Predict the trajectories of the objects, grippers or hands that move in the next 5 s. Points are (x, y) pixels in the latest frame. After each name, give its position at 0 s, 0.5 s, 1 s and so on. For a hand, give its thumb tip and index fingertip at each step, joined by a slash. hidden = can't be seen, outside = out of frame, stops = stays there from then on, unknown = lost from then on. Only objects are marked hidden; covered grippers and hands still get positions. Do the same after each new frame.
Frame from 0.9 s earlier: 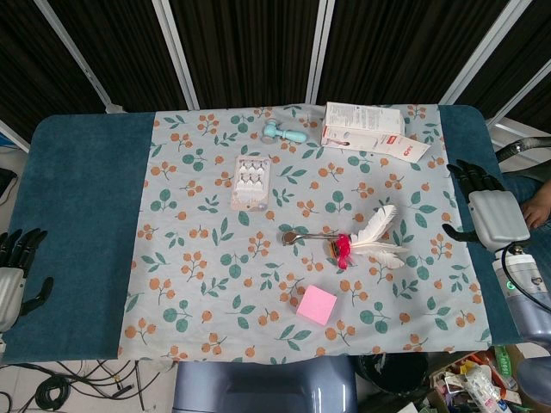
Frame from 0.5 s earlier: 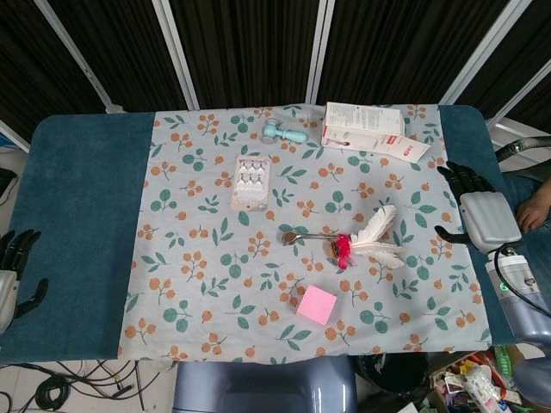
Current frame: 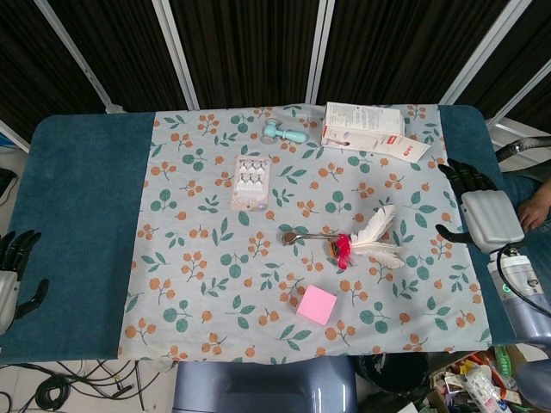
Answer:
white feather shuttlecock with red base: (366, 242) (366, 242) (366, 242) (366, 242) (366, 242) (366, 242) (366, 242) (366, 242) (366, 241) (361, 236) (353, 230)
right robot hand: (437, 225)/(439, 166) (437, 232)/(438, 173) (423, 258)/(420, 210) (403, 261)/(399, 231) (392, 258)/(391, 239) (391, 255)/(391, 242) (389, 252)/(390, 245) (391, 253)/(393, 247) (391, 253)/(394, 249) (383, 246)/(386, 242) (367, 235)/(371, 233)

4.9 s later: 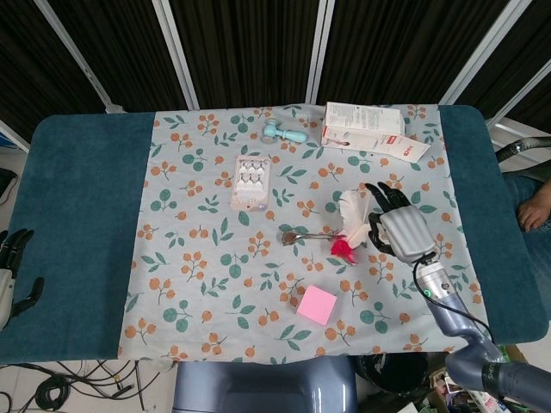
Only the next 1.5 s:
white feather shuttlecock with red base: (354, 229) (351, 234) (351, 242) (354, 243)
right robot hand: (370, 233)/(375, 231) (352, 240)/(356, 238) (346, 259)/(350, 256) (413, 239)/(416, 182)

